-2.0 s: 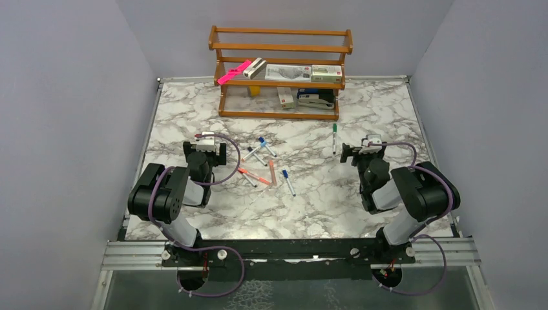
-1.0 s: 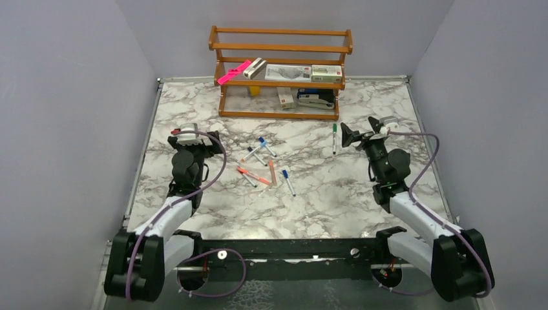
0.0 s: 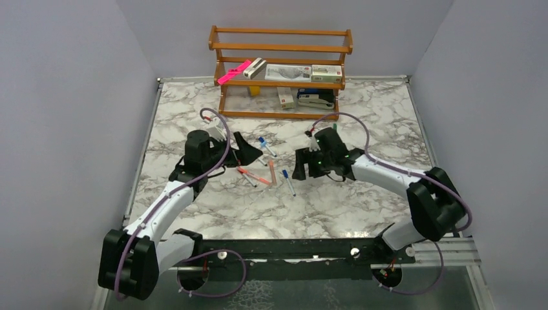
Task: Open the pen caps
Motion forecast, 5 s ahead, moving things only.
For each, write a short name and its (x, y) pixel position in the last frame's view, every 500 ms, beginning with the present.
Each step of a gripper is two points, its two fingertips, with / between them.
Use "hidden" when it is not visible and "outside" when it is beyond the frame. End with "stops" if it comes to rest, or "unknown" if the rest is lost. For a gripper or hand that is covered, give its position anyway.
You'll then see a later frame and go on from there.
white marker with blue cap: (289, 183) (289, 183) (292, 182) (301, 193) (295, 204) (295, 204) (290, 205) (290, 213) stops
blue pen cap: (285, 174) (285, 174) (286, 173) (294, 183) (289, 194) (289, 194) (286, 194) (286, 194) (279, 193) (256, 188) (235, 186)
robot's left gripper: (245, 153)/(262, 152) (247, 164)/(266, 161) (246, 169)/(265, 166) (263, 183)/(280, 181) (279, 187)/(294, 184) (286, 190)/(294, 188) (291, 187)/(293, 187) (291, 187)/(293, 186) (283, 185)/(285, 185) (259, 181)/(261, 180) (235, 180)/(238, 179)
robot's right gripper: (293, 176)/(308, 173) (287, 185)/(298, 181) (291, 181)/(295, 180) (298, 193)/(301, 192) (294, 203)/(295, 202) (292, 201)/(293, 200) (290, 203)/(295, 200) (290, 204)/(297, 201) (293, 206)/(301, 203) (289, 212)/(297, 209) (286, 210)/(290, 208)

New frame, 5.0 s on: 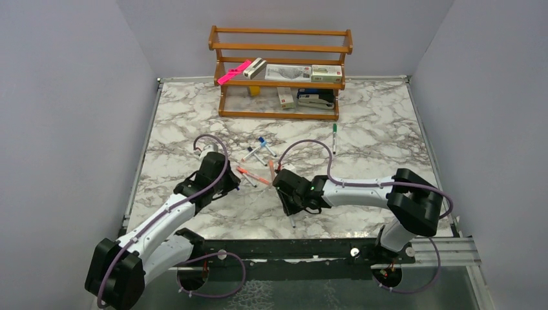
white marker with blue cap: (291, 214) (306, 204) (339, 175) (348, 171) (345, 167) (335, 165) (333, 164) (333, 164) (335, 168) (338, 171) (340, 172)
blue pen cap: (236, 187) (218, 180) (215, 180) (216, 165) (217, 159) (220, 158) (219, 158) (219, 158) hidden hidden hidden
white marker with green cap: (334, 140) (334, 140) (334, 140) (334, 140) (334, 140) (334, 140) (334, 140) (335, 139) (335, 132) (327, 136) (297, 169)
green pen cap: (335, 128) (335, 128) (335, 128) (335, 128) (335, 128) (335, 128) hidden hidden hidden (324, 120) (290, 153)
robot's left gripper: (236, 181)/(238, 180) (216, 175)/(219, 173) (213, 177)/(216, 174) (214, 162)/(216, 161) (217, 157)/(219, 155) (215, 159)/(222, 153) (211, 153)/(228, 141) (215, 153)/(232, 142) (232, 156)/(249, 149) (251, 152)/(266, 145) (267, 151)/(281, 146)
robot's right gripper: (285, 210)/(291, 207) (304, 197)/(306, 196) (340, 169)/(341, 169) (349, 166)/(350, 166) (345, 160)/(351, 161) (343, 146)/(351, 147) (332, 132)/(340, 133) (334, 138)/(339, 138) (337, 142)/(339, 142) (325, 135)/(326, 135) (292, 170)/(292, 170)

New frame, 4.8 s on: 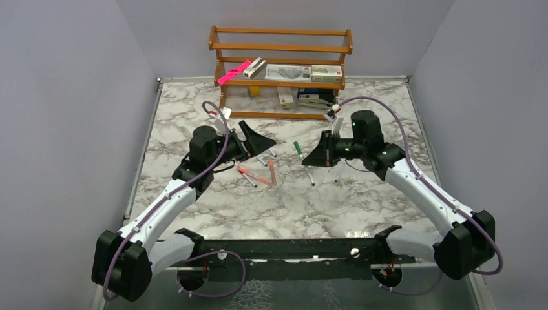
white marker with green cap: (304, 164) (287, 178) (286, 177) (286, 176) (285, 175) (286, 171) (286, 169) (288, 170) (293, 180) (307, 182) (325, 173)
green pen cap: (297, 147) (278, 161) (279, 160) (279, 159) (280, 158) (280, 153) (281, 150) (282, 150) (273, 136) hidden hidden
robot's left gripper: (262, 147)/(275, 141) (271, 153)/(285, 147) (279, 156)/(288, 153) (286, 155)/(287, 154) (286, 154)/(288, 154) (286, 155)/(289, 154) (287, 156)/(289, 155) (289, 156)/(290, 155) (286, 144)/(287, 144) (260, 133)/(262, 132) (236, 141)/(238, 140)
robot's right gripper: (304, 161)/(304, 161) (285, 176)/(286, 176) (284, 173)/(285, 173) (284, 172)/(285, 172) (284, 170)/(285, 170) (285, 166)/(285, 166) (283, 167)/(286, 166) (281, 170)/(282, 170) (286, 178)/(287, 178) (293, 183)/(295, 183) (325, 165)/(327, 165)

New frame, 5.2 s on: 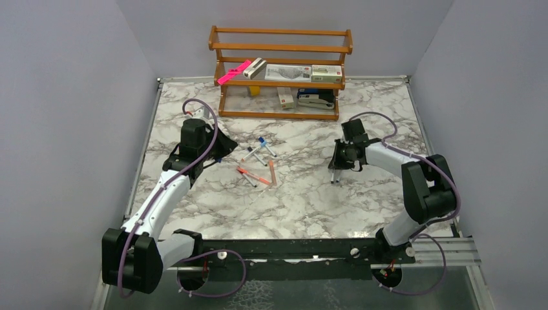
robot's left gripper: (234, 144)/(236, 144) (233, 146)/(235, 145) (229, 149)/(231, 148) (221, 156)/(223, 155) (214, 152)/(219, 150) (214, 155)/(219, 153) (213, 148)/(227, 142) (216, 151)/(236, 142) (219, 152)/(239, 144) stops
robot's right gripper: (330, 167)/(332, 167) (331, 162)/(335, 162) (336, 160)/(342, 161) (333, 151)/(339, 152) (327, 154)/(333, 154) (326, 157)/(331, 158) (287, 171)/(296, 167) (264, 166)/(272, 160) (258, 168)/(266, 161) (255, 176)/(262, 168) (256, 174)/(258, 172)

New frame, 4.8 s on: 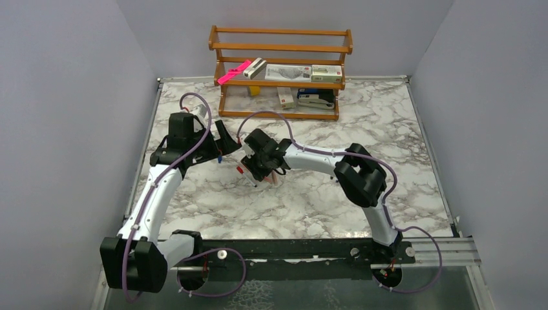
bright orange highlighter pen: (259, 175) (266, 174) (273, 174) (276, 173) (270, 169) (269, 164) (268, 164) (269, 164) (270, 166) (270, 166) (276, 173)
robot's left gripper: (217, 153)/(238, 146) (216, 154)/(237, 147) (220, 139)/(240, 134) (233, 136)/(248, 131) (241, 138)/(251, 131) (261, 149)/(273, 144) (260, 143)/(267, 140) (265, 142)/(266, 142) (266, 145)/(267, 145) (266, 144)/(267, 144) (273, 149)/(274, 149)
robot's right gripper: (255, 178)/(261, 171) (260, 175)/(261, 174) (265, 159)/(266, 158) (277, 176)/(278, 175) (268, 172)/(269, 171) (265, 160)/(266, 160) (267, 163)/(267, 162) (267, 163)/(268, 163) (265, 165)/(268, 164) (265, 165)/(266, 165) (271, 171)/(272, 171)

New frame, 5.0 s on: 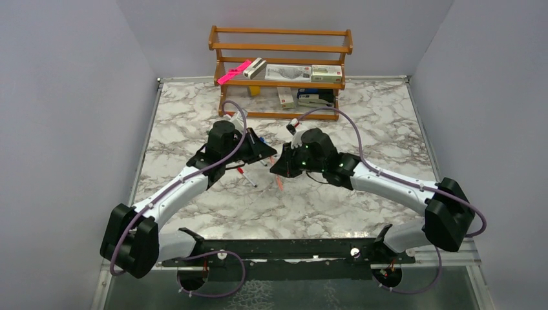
bright orange highlighter pen: (276, 173) (279, 180) (287, 205) (307, 172) (315, 170) (324, 169) stops
robot's left gripper: (273, 149)/(274, 149) (266, 139)/(267, 139) (238, 113)/(239, 113) (234, 127)/(235, 127) (232, 135)/(233, 135) (230, 141)/(231, 141) (226, 149)/(227, 149) (219, 154)/(220, 153) (216, 149)/(219, 147) (215, 150)/(219, 148) (215, 140)/(233, 131)
robot's right gripper: (271, 171)/(273, 171) (275, 179)/(276, 179) (283, 204)/(284, 204) (304, 171)/(305, 171) (324, 162)/(325, 162) (327, 162)/(332, 163) (328, 155)/(338, 156) (320, 155)/(332, 156) (316, 157)/(327, 158) (313, 159)/(324, 159) (286, 168)/(296, 165)

